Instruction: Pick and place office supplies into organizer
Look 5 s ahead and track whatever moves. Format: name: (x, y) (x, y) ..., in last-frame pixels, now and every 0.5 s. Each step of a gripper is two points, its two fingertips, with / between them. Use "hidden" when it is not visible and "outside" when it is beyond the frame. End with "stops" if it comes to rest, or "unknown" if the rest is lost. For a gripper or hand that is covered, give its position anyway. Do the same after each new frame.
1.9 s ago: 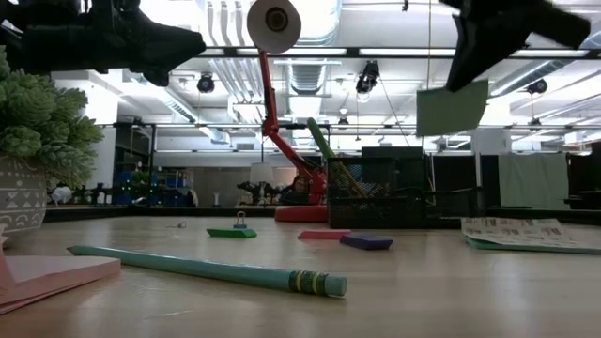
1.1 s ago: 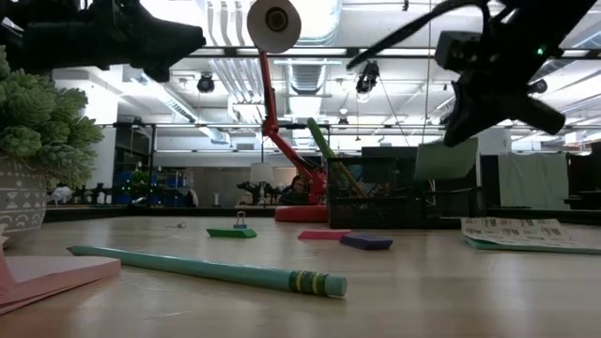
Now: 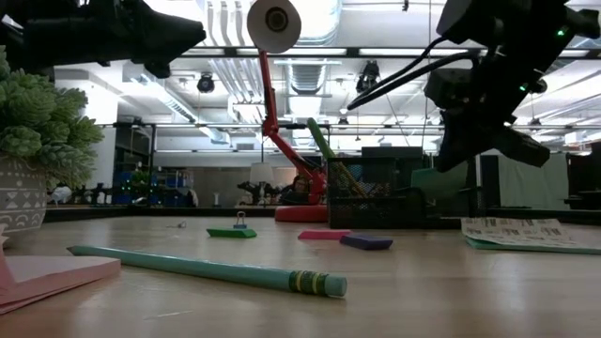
green sticky note: (439, 182) (448, 219) stops
patterned sticky note pad: (526, 235) (526, 235) (526, 235) (526, 235) (526, 235) (526, 235) (526, 236) (524, 234) (522, 232) (506, 214) (469, 165)
robot's right gripper: (437, 169)/(437, 169) (438, 174)/(433, 167) (410, 116)/(407, 115) (491, 125)/(480, 134) (531, 210)/(514, 213) (528, 225)/(513, 228) (536, 239)/(522, 244) (540, 250)/(539, 250) (522, 233)/(522, 233) (497, 194)/(497, 194) (462, 134)/(462, 134)

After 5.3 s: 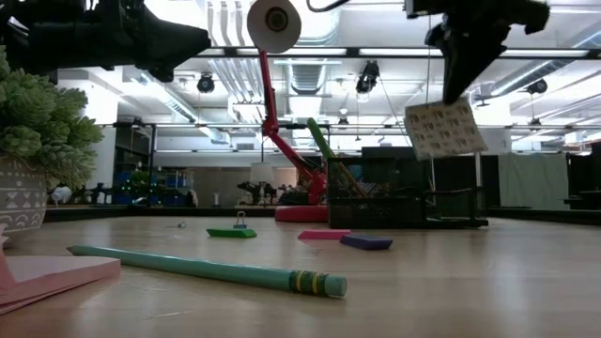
patterned sticky note pad: (445, 130) (441, 144) (436, 158) (433, 171) (433, 177) (441, 196) (448, 214) stops
robot's right gripper: (445, 103)/(444, 103) (439, 122)/(439, 122) (433, 134)/(433, 134) (429, 143)/(429, 143) (428, 144)/(428, 144) (430, 151)/(428, 148) (414, 126)/(410, 114) (402, 71)/(403, 69) (410, 68)/(411, 76) (380, 111)/(384, 118) (351, 119)/(364, 134)

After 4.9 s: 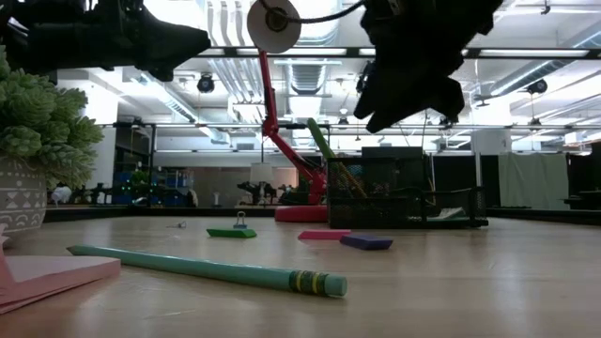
purple eraser: (366, 241) (366, 241) (366, 241) (366, 241) (366, 241) (368, 241) (374, 241) (382, 242) (390, 229) (379, 198) (359, 171)
robot's right gripper: (357, 118)/(366, 129) (355, 144)/(379, 154) (359, 212)/(392, 215) (347, 240)/(382, 240) (347, 253)/(382, 253) (364, 259)/(388, 258) (385, 266)/(393, 265) (390, 245)/(398, 245) (366, 217)/(374, 218) (366, 181)/(372, 182) (351, 151)/(355, 150)

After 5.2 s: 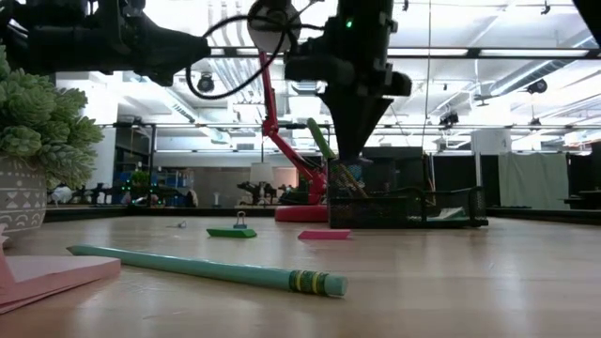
purple eraser: (351, 161) (349, 170) (349, 181) (357, 194) (355, 196) (355, 197) (355, 203) (355, 219) stops
robot's right gripper: (346, 157)/(350, 156) (346, 169)/(349, 167) (343, 176)/(345, 174) (355, 188)/(356, 186) (351, 191)/(350, 188) (350, 191)/(350, 189) (350, 193)/(349, 190) (349, 193)/(349, 187) (331, 130)/(335, 130) (320, 119)/(324, 122) (320, 199)/(323, 197)

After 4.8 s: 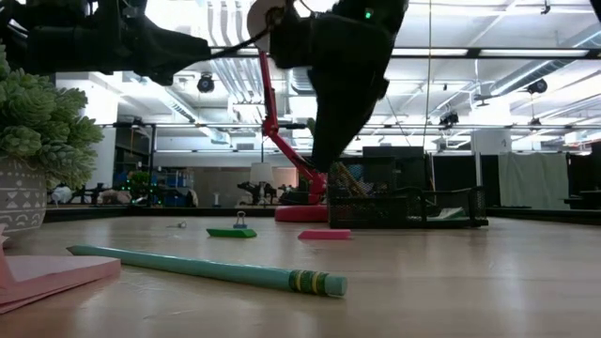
pink eraser: (325, 235) (325, 235) (325, 235) (325, 234) (326, 234) (331, 225) (335, 217) (341, 170) (353, 176) (354, 183) (352, 187)
robot's right gripper: (316, 167)/(320, 169) (319, 212)/(323, 210) (329, 229)/(331, 224) (335, 243)/(336, 239) (340, 245)/(340, 243) (340, 241)/(340, 240) (346, 220)/(345, 220) (353, 169)/(353, 168) (358, 174)/(359, 174) (359, 191)/(359, 190) (355, 190)/(355, 189)

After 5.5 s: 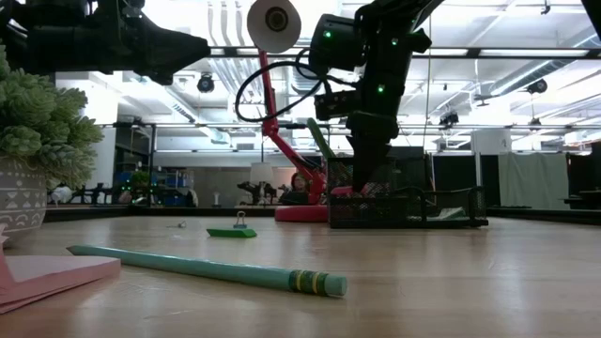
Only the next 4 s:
pink eraser: (349, 191) (349, 201) (349, 211) (349, 219) stops
robot's left gripper: (210, 50)/(208, 45) (210, 50)/(208, 45) (210, 53)/(208, 48) (211, 51)/(208, 46) (211, 47)/(208, 43) (224, 63)/(222, 59) (216, 110)/(214, 109) (203, 174)/(197, 176) (192, 208)/(186, 213)
robot's right gripper: (355, 190)/(355, 189) (356, 189)/(358, 186) (330, 86)/(333, 90) (373, 57)/(374, 62) (449, 16)/(448, 22) (472, 13)/(471, 18) stops

